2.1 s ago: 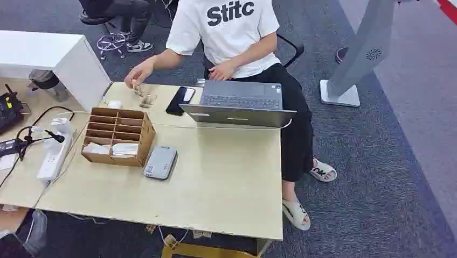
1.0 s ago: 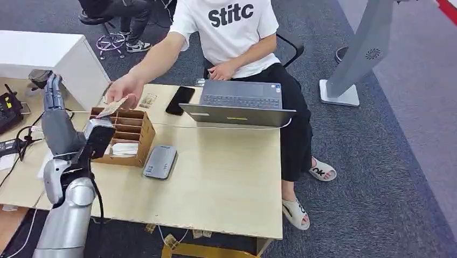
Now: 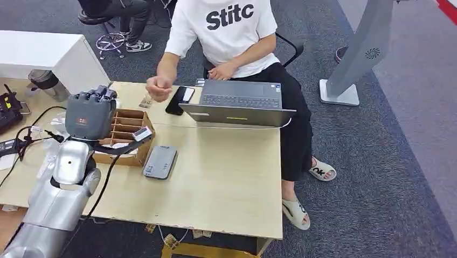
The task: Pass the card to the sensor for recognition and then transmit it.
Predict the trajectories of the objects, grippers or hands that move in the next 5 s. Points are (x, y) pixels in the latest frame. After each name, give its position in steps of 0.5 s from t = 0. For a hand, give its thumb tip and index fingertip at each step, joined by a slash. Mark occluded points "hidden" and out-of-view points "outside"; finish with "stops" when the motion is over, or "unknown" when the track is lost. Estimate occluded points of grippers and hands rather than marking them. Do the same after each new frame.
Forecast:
tan printed card: hidden hidden hidden hidden hidden hidden hidden (129, 95) (126, 79) (138, 88) (147, 97)
robot hand: (111, 101)/(114, 93) (133, 121)/(136, 113) (155, 140)/(159, 133) (150, 150)/(154, 143) (152, 159)/(156, 153) (152, 156)/(155, 149) (145, 137)/(148, 129) (124, 98)/(126, 89) (126, 93)/(128, 74) (133, 125)/(139, 96) (131, 155)/(140, 126)
human hand on the left: (150, 87)/(149, 91) (152, 95)/(153, 100) (155, 104)/(157, 109) (144, 108)/(147, 111) (141, 110)/(145, 114) (139, 109)/(144, 111) (141, 103)/(145, 106) (123, 88)/(124, 96) (124, 74)/(120, 78) (135, 86)/(130, 88) (142, 93)/(139, 93)

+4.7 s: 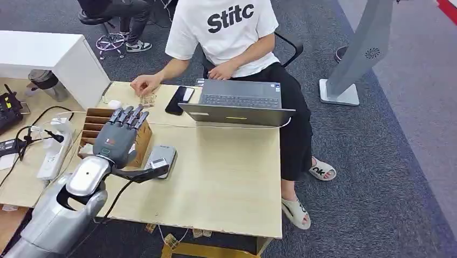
brown printed card: hidden hidden hidden hidden hidden hidden hidden hidden hidden (118, 154) (102, 131)
robot hand: (136, 146)/(146, 113) (128, 160)/(136, 135) (126, 163)/(134, 140) (126, 163)/(134, 140) (122, 162)/(129, 139) (117, 161)/(122, 137) (112, 159)/(116, 135) (111, 158)/(114, 139) (110, 156)/(113, 144) (109, 155)/(112, 147) (99, 130)/(100, 121)

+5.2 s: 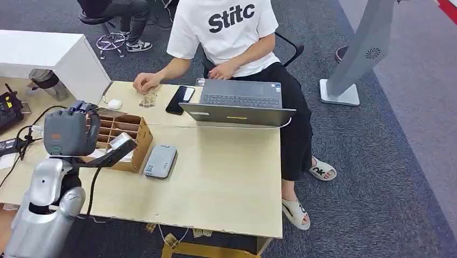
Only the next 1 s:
brown printed card: (94, 120) (65, 86) (77, 81)
robot hand: (94, 118)/(95, 108) (54, 87)/(54, 78) (68, 84)/(67, 75)
human hand on the left: (144, 91)/(139, 91) (89, 68)/(79, 93) (83, 78)/(76, 87)

